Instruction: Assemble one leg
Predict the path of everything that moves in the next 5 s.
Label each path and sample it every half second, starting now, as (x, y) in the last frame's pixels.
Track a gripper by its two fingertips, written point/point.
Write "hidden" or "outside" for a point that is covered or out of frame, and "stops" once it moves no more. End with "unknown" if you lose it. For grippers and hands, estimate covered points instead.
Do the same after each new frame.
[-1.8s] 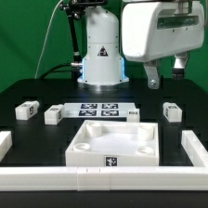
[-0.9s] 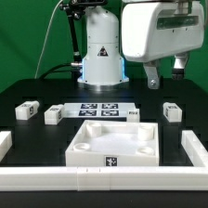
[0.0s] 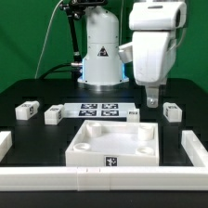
white square tabletop: (116, 144) (116, 144) (116, 144) (116, 144) (116, 144) (116, 144) (113, 147) (115, 147) (128, 149) (141, 150) (146, 152)
gripper: (154, 105)/(158, 96) (153, 109)/(156, 98) (131, 122)/(134, 110) (126, 123)/(131, 111) (120, 138)/(123, 125) (121, 137)/(124, 128) (122, 133)/(122, 132) (122, 133)/(122, 132) (129, 135)/(129, 134) (145, 137)/(145, 136) (145, 137)/(145, 136)

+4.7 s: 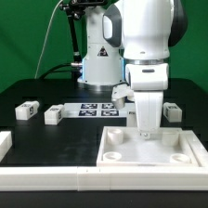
gripper: (145, 137)/(145, 136) (145, 137)/(145, 136) (146, 141)/(144, 133) (147, 144)/(143, 131) (147, 134)/(145, 122) (147, 119)/(147, 109) (139, 118)/(154, 110) (149, 114)/(175, 110) (156, 112)/(184, 110) (158, 110)/(185, 109) (156, 107)/(182, 107)

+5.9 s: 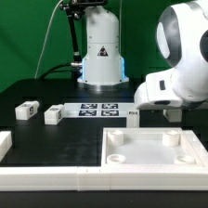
white table leg with tags: (172, 112) (172, 112) (170, 112) (169, 100) (170, 95) (169, 90) (168, 79) (171, 80) (172, 84) (177, 99) (186, 124)
gripper: (158, 111)/(183, 111) (160, 112)/(180, 112) (165, 112)/(176, 112) (164, 104)/(175, 104) (164, 95)/(175, 95) (163, 92)/(175, 91) (160, 73)/(173, 72) (163, 75)/(176, 73) (164, 79)/(177, 78) (166, 94)/(182, 92) (174, 118)/(191, 116)

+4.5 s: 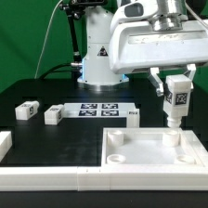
white table leg with tags: (177, 99) (186, 124) (186, 128) (187, 133) (186, 136) (186, 139) stops
gripper: (166, 94)/(182, 92) (174, 118)/(191, 116) (171, 121)/(187, 119) (175, 126)/(191, 124) (175, 134)/(190, 132) (174, 134)/(190, 132) (164, 135)/(200, 131) (167, 122)/(203, 118) (167, 126)/(202, 120) (167, 126)/(202, 118) (160, 131)/(195, 123)

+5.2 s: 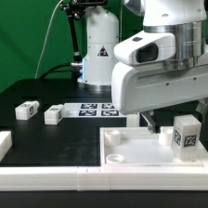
gripper: (158, 132)/(193, 124) (166, 129)/(202, 121) (176, 127)/(193, 123) (175, 126)/(194, 124) (177, 124)/(194, 126) (181, 123)/(198, 127) (167, 128)/(206, 130) (169, 133)/(206, 129) (176, 133)/(199, 129) (176, 130)/(193, 129) (174, 128)/(190, 130)

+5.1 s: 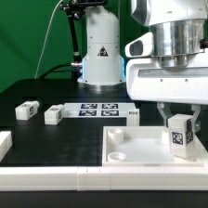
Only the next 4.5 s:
white table leg with tags: (182, 139) (186, 140) (186, 140) (186, 140) (185, 140) (184, 140) (184, 141) (184, 141) (187, 142) (187, 142)
gripper: (174, 128)/(190, 130) (173, 127)/(192, 131) (163, 132)/(204, 132) (167, 134)/(204, 130) (177, 134)/(192, 131) (176, 134)/(194, 133) (176, 132)/(192, 134) (179, 132)/(190, 135) (170, 130)/outside (166, 132)/(206, 132)

